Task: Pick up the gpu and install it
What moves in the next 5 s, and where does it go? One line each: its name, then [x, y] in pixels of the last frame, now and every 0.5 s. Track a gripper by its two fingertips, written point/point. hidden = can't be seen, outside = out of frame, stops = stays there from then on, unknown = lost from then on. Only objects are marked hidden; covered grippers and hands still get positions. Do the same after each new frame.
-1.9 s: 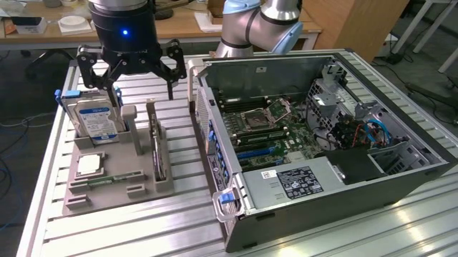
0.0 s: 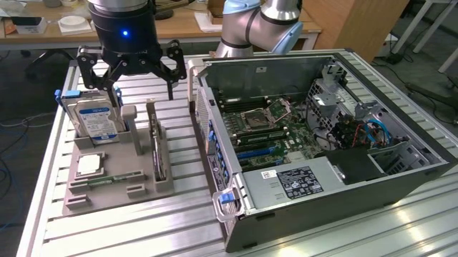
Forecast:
gripper: [169, 100]/[119, 106] [169, 101]/[120, 108] [169, 103]/[120, 109] [169, 103]/[120, 110] [169, 103]/[120, 110] [169, 104]/[121, 111] [169, 106]/[121, 112] [166, 109]/[125, 115] [162, 112]/[131, 116] stops

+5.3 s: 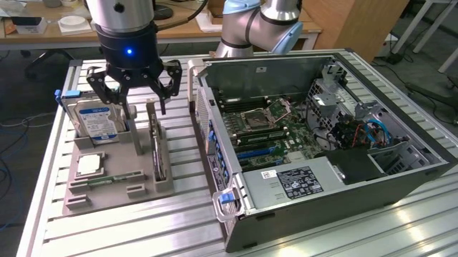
gripper: [162, 113]/[131, 118] [162, 115]/[131, 119] [162, 117]/[131, 121] [163, 118]/[132, 123] [163, 120]/[132, 125] [162, 122]/[132, 127] [162, 123]/[132, 128] [162, 124]/[132, 129] [163, 127]/[133, 132] [163, 129]/[134, 134] [164, 132]/[135, 137]

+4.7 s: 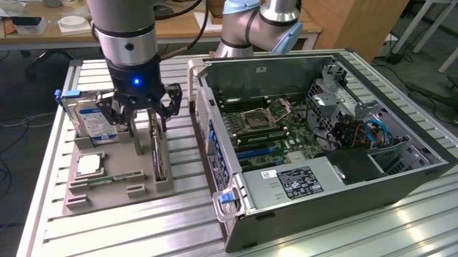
gripper: [163, 130]/[134, 135] [164, 132]/[135, 137] [165, 133]/[136, 138] [165, 135]/[137, 139] [166, 137]/[137, 141] [166, 139]/[138, 144] [166, 142]/[139, 147] [167, 144]/[140, 149] [167, 146]/[140, 151] stops

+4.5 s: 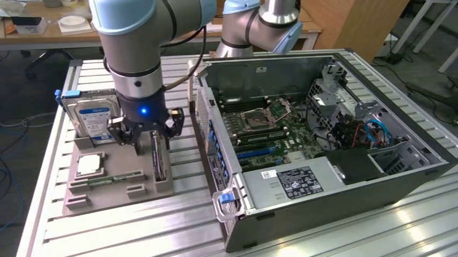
gripper: [167, 148]/[141, 153] [168, 150]/[141, 155] [168, 150]/[141, 155] [168, 150]/[142, 155] [165, 151]/[145, 155] [163, 152]/[147, 155] [164, 152]/[148, 155] [163, 152]/[149, 155] stops

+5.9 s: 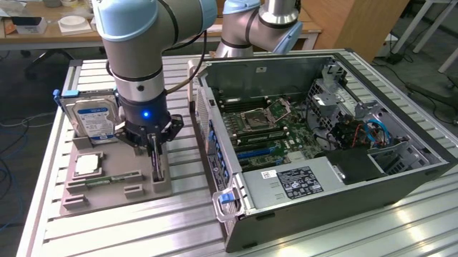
graphics card: [155, 146] [154, 144] [154, 142] [153, 140] [153, 138] [153, 136] [152, 134] [152, 131] [151, 127] [150, 123] [150, 119]
gripper: [160, 153]/[152, 155] [160, 152]/[152, 153] [159, 150]/[151, 151] [159, 148]/[151, 150] [159, 147]/[151, 148] [158, 145]/[150, 147] [158, 142]/[150, 144] [157, 139]/[149, 141] [157, 136]/[148, 137] [156, 132]/[147, 134] [155, 129]/[147, 131]

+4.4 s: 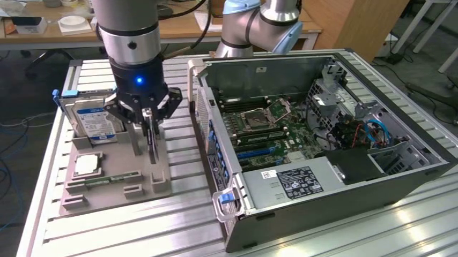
graphics card: [150, 124] [150, 120] [148, 113] [147, 107] [147, 103] [146, 101] [146, 99] [146, 96] [145, 93] [144, 87] [143, 82]
gripper: [156, 133]/[148, 134] [156, 130]/[147, 131] [155, 127]/[146, 128] [153, 117]/[144, 119] [153, 115]/[143, 116] [152, 112]/[143, 114] [152, 110]/[143, 112] [152, 108]/[142, 110] [151, 105]/[141, 106] [150, 100]/[140, 101] [149, 94]/[139, 95]

